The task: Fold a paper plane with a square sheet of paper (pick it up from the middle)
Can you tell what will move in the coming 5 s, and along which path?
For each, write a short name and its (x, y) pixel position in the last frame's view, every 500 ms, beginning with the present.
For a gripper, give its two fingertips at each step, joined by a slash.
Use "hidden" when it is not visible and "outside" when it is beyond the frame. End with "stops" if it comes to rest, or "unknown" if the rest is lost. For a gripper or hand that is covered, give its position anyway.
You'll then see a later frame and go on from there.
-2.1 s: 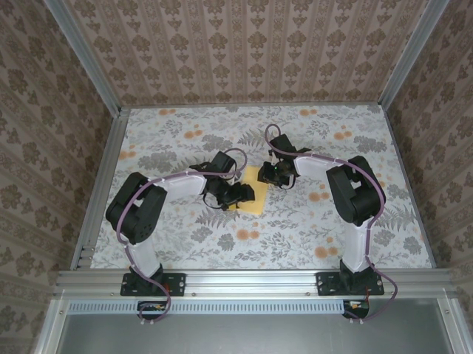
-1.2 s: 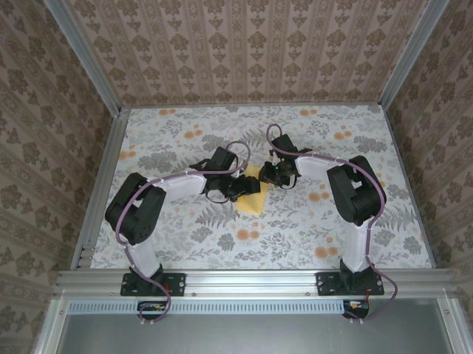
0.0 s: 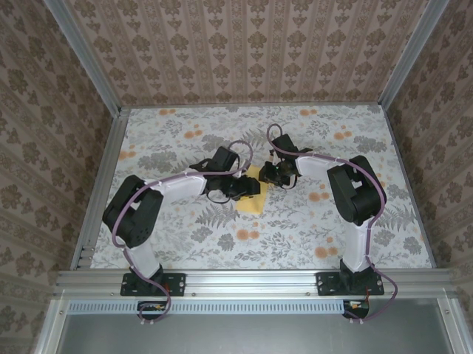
robot's right gripper: (262, 180)/(267, 182) (261, 179)/(268, 181) (263, 186)/(269, 189) (261, 190)/(265, 192) (264, 192)/(265, 192) stops

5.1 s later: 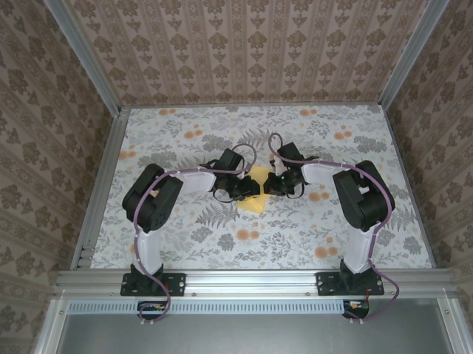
robot's right gripper: (265, 192)/(266, 193) (265, 188)/(268, 189) (265, 188)/(268, 189) (264, 186)/(267, 187) (265, 186)/(268, 187) (263, 201)/(264, 201) (258, 205)/(259, 205) (261, 209)/(262, 209) (263, 208)/(265, 208) (262, 200)/(268, 203) (263, 200)/(267, 202)

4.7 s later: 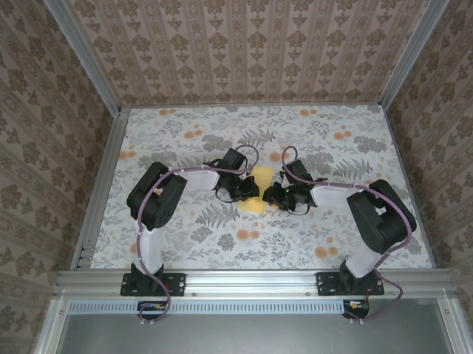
robot's left gripper: (257, 197)/(258, 197) (257, 197)/(258, 196) (257, 196)/(259, 196) (252, 194)/(255, 193) (251, 195)/(253, 194) (251, 195)/(253, 194) (251, 195)/(253, 194) (251, 195)/(254, 193) (251, 194)/(255, 193) (248, 191)/(251, 190) (244, 189)/(247, 188)
robot's right gripper: (264, 200)/(269, 203) (263, 201)/(266, 203) (264, 202)/(265, 202) (264, 202)/(264, 202) (263, 198)/(266, 199) (252, 208)/(254, 208) (255, 208)/(256, 208) (257, 207)/(258, 207) stops

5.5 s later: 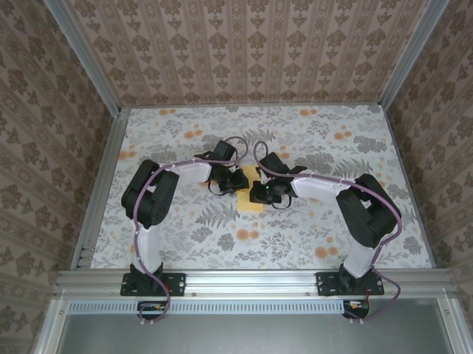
robot's left gripper: (244, 189)/(246, 188) (243, 189)/(246, 189) (243, 189)/(246, 189) (243, 189)/(246, 189) (243, 190)/(246, 189) (243, 190)/(246, 189) (244, 190)/(246, 189) (244, 189)/(246, 189) (250, 191)/(254, 190) (257, 201)/(258, 200) (255, 201)/(257, 200)
robot's right gripper: (252, 200)/(254, 200) (258, 209)/(260, 209) (262, 211)/(264, 211) (256, 205)/(258, 206) (255, 204)/(256, 204) (259, 209)/(260, 210) (258, 201)/(259, 201) (261, 206)/(262, 207) stops

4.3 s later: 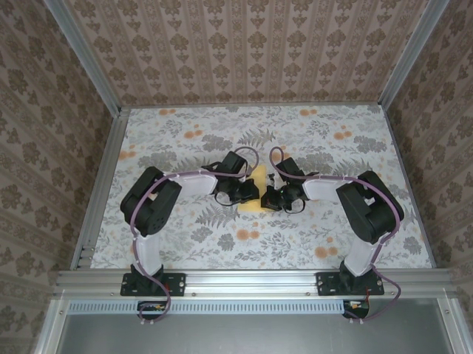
robot's left gripper: (256, 199)/(258, 198) (256, 201)/(257, 201) (250, 195)/(251, 195) (241, 186)/(243, 185) (224, 177)/(229, 175) (234, 190)/(240, 186) (242, 194)/(248, 190) (245, 191)/(252, 187) (243, 191)/(250, 187) (246, 190)/(251, 186) (249, 184)/(251, 182)
robot's right gripper: (262, 207)/(262, 207) (262, 207)/(262, 207) (262, 207)/(263, 208) (262, 208)/(263, 208) (260, 203)/(265, 204) (254, 182)/(258, 183) (259, 188)/(263, 189) stops

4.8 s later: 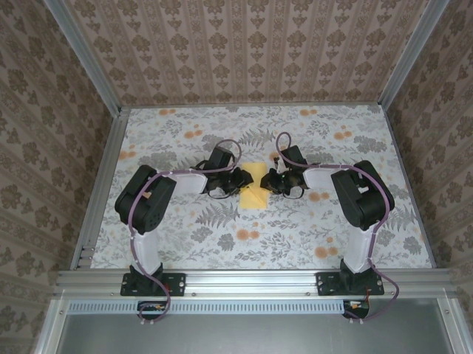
yellow sheet of paper: (253, 185) (237, 180) (221, 175) (210, 172) (221, 178) (231, 183) (235, 182) (236, 182) (240, 185) (245, 187) (246, 189)
robot's left gripper: (248, 186)/(252, 183) (248, 184)/(248, 184) (233, 165)/(233, 165) (219, 162)/(219, 162) (234, 181)/(236, 183) (240, 179)/(252, 186) (215, 159)/(231, 157) (203, 172)/(215, 167) (209, 171)/(217, 167) (236, 172)/(242, 169) (238, 179)/(242, 178)
robot's right gripper: (261, 187)/(263, 188) (261, 186)/(264, 188) (278, 157)/(294, 163) (298, 163)/(318, 171) (310, 166)/(330, 177) (306, 167)/(326, 177) (264, 174)/(281, 180) (234, 192)/(246, 199) (239, 200)/(239, 200) (255, 205)/(255, 205) (255, 204)/(258, 206)

